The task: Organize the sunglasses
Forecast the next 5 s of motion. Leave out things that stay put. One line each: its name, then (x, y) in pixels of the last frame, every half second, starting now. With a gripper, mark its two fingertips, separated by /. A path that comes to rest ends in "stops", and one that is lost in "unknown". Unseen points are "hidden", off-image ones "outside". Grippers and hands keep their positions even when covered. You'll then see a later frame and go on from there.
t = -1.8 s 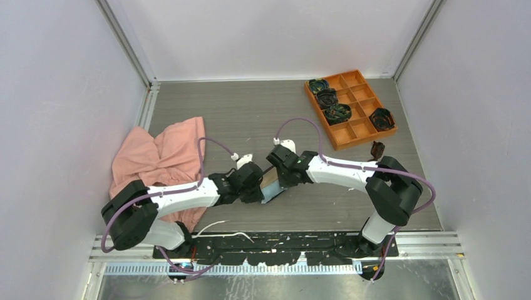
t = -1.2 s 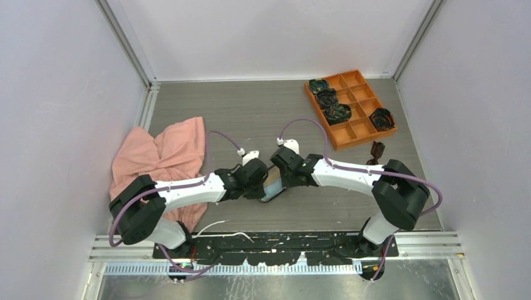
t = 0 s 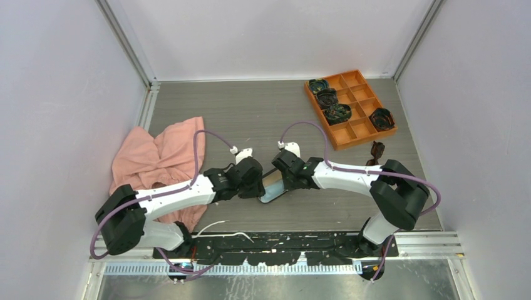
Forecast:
robot's left gripper: (255, 192)/(264, 191) (250, 201)/(255, 200) (253, 198)/(258, 196) (255, 197)/(258, 196) (259, 196)/(259, 195) stops
robot's right gripper: (289, 184)/(289, 184) (289, 184)/(289, 184) (289, 184)/(289, 184) (289, 184)/(290, 184) (291, 184)/(291, 184) (293, 182)/(293, 182) (293, 179)/(293, 179) (294, 178)/(294, 178) (294, 178)/(296, 177) (293, 174)/(301, 172) (288, 182)/(288, 182)

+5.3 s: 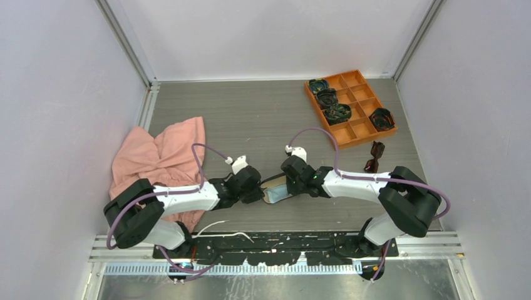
glasses case with blue cloth: (280, 188) (278, 186) (277, 184) (276, 184) (274, 185) (272, 185) (273, 182) stops
robot's left gripper: (262, 194)/(263, 194) (258, 192)/(259, 192) (256, 187)/(257, 187) (255, 187)/(257, 187) (254, 187)/(259, 186) (265, 193)/(268, 192) (262, 191)/(265, 191) (259, 182)/(264, 181) (240, 178)/(247, 176) (237, 191)/(245, 190) (232, 191)/(241, 190)
robot's right gripper: (289, 187)/(289, 187) (287, 186)/(287, 186) (286, 184)/(286, 184) (287, 185)/(287, 185) (289, 186)/(289, 186) (289, 186)/(289, 186) (286, 177)/(287, 177) (321, 155)/(331, 155) (363, 155)/(376, 162) (372, 151)/(387, 163) (372, 151)/(381, 159)

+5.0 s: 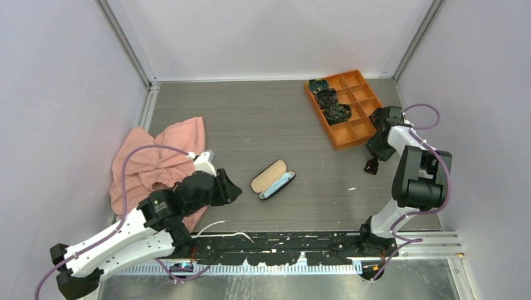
brown sunglasses: (374, 159) (373, 160) (369, 163) (345, 171) (323, 177) (321, 177) (320, 178) (320, 179) (320, 180) (318, 182) (315, 184)
robot's left gripper: (232, 191)/(241, 190) (232, 191)/(241, 190) (229, 191)/(237, 191) (241, 196)/(251, 195) (265, 199)/(278, 197) (287, 201)/(303, 200) (300, 196)/(315, 197) (306, 195)/(318, 196) (313, 196)/(319, 196) (311, 194)/(316, 195) (299, 194)/(305, 196)
robot's right gripper: (372, 151)/(381, 159) (372, 154)/(378, 159) (371, 160)/(373, 162) (351, 160)/(353, 163) (326, 177)/(327, 179) (320, 177)/(321, 180) (319, 178)/(320, 180) (319, 180)/(320, 182) (318, 182)/(320, 184) (319, 176)/(325, 189) (334, 166)/(346, 181)

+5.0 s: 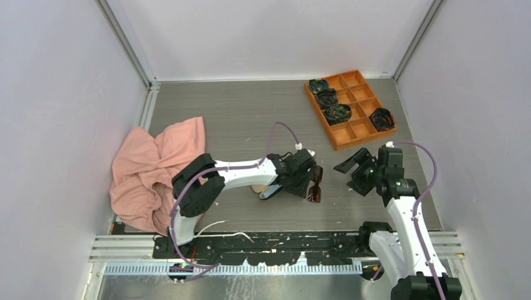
brown sunglasses: (315, 184) (315, 185) (314, 185) (313, 185) (314, 181) (315, 178) (319, 167) (319, 157) (319, 151) stops
robot's left gripper: (298, 194)/(305, 196) (310, 175)/(325, 179) (310, 181)/(321, 183) (312, 182)/(319, 184) (314, 184)/(317, 185) (315, 177)/(317, 177) (322, 169)/(324, 169) (319, 156)/(320, 154) (319, 146)/(320, 144) stops
robot's right gripper: (335, 168)/(347, 182) (345, 173)/(357, 189) (348, 174)/(359, 190) (346, 174)/(357, 190) (343, 174)/(353, 190) (331, 167)/(340, 182) (328, 151)/(332, 164) (330, 143)/(333, 156) (329, 139)/(328, 155) (326, 135)/(322, 150) (320, 139)/(318, 147)

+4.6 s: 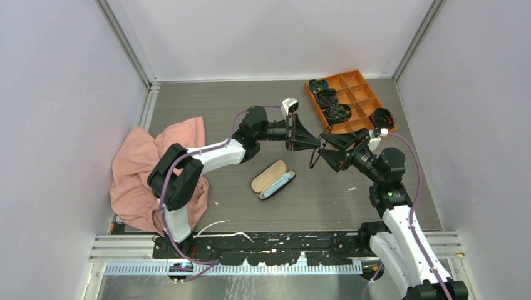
brown sunglasses: (319, 148) (320, 149) (320, 151) (312, 163) (303, 181) (303, 181) (303, 181) (302, 181) stops
robot's left gripper: (320, 145)/(321, 144) (321, 147)/(321, 145) (320, 149)/(321, 145) (317, 154)/(320, 147) (313, 154)/(316, 147) (295, 154)/(300, 149) (250, 161)/(259, 158) (237, 168)/(247, 165) (231, 172)/(241, 169) stops
robot's right gripper: (323, 135)/(319, 149) (320, 140)/(318, 147) (320, 143)/(319, 148) (320, 146)/(319, 153) (320, 152)/(320, 153) (330, 163)/(334, 168) (317, 191)/(328, 197) (313, 190)/(326, 200) (303, 172)/(318, 182) (298, 174)/(317, 184) (296, 190)/(317, 198)

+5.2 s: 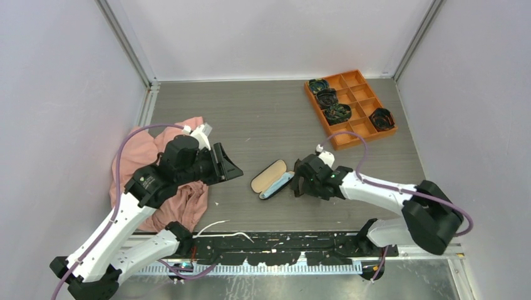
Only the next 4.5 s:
brown sunglasses: (299, 178) (301, 179) (305, 181) (308, 182) stops
robot's left gripper: (233, 174)/(242, 171) (231, 174)/(241, 172) (232, 175)/(241, 173) (232, 176)/(242, 173) (233, 182)/(243, 179) (237, 181)/(248, 178) (237, 168)/(246, 164) (253, 179)/(262, 176) (259, 181)/(268, 179) (257, 175)/(266, 173)
robot's right gripper: (293, 186)/(315, 193) (296, 183)/(310, 186) (301, 185)/(309, 187) (301, 179)/(324, 184) (305, 180)/(317, 182) (304, 180)/(311, 182) stops

